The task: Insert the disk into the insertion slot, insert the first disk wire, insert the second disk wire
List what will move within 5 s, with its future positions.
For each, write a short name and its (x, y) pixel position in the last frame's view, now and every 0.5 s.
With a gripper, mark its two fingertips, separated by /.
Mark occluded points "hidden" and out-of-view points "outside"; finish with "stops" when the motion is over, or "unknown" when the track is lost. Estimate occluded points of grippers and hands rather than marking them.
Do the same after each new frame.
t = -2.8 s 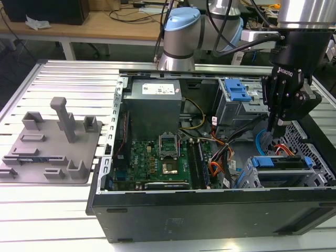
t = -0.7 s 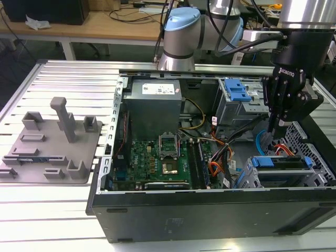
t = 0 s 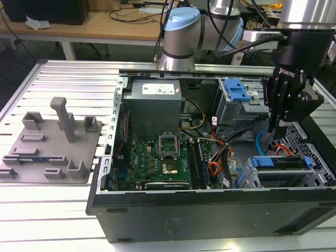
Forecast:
gripper: (273, 132)/(278, 137) (275, 133)/(280, 137) (277, 132)/(282, 137) (274, 133)/(279, 137) (274, 133)/(278, 137) (275, 135)/(277, 136) (275, 135)/(277, 136) (275, 135)/(277, 136) (277, 135)/(279, 137) (282, 136)/(284, 138) (283, 139)/(285, 141)

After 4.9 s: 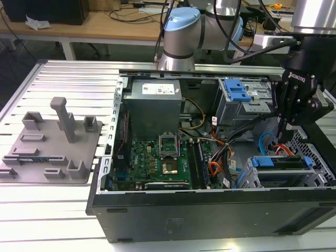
gripper: (283, 139)/(285, 141) (283, 140)/(284, 142) (283, 141)/(284, 143) (284, 142)/(286, 145) (286, 146)/(288, 148) (286, 143)/(287, 146) (285, 144)/(287, 146) stops

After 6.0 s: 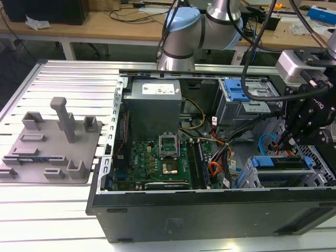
gripper: (284, 145)/(285, 148) (284, 147)/(286, 150) (285, 148)/(286, 151) (285, 149)/(287, 152) (286, 151)/(287, 153) (286, 151)/(288, 154) (286, 151)/(288, 154) (286, 152)/(288, 154) stops

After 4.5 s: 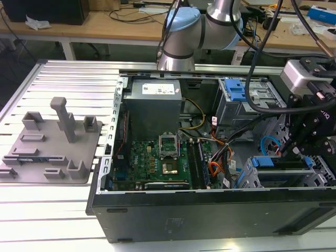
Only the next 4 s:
gripper: (287, 153)/(289, 156) (287, 154)/(289, 157) (286, 155)/(288, 158) (285, 156)/(287, 159) (284, 157)/(286, 160) (283, 149)/(290, 161) (290, 139)/(297, 151) (300, 135)/(301, 135) (300, 135)/(301, 135)

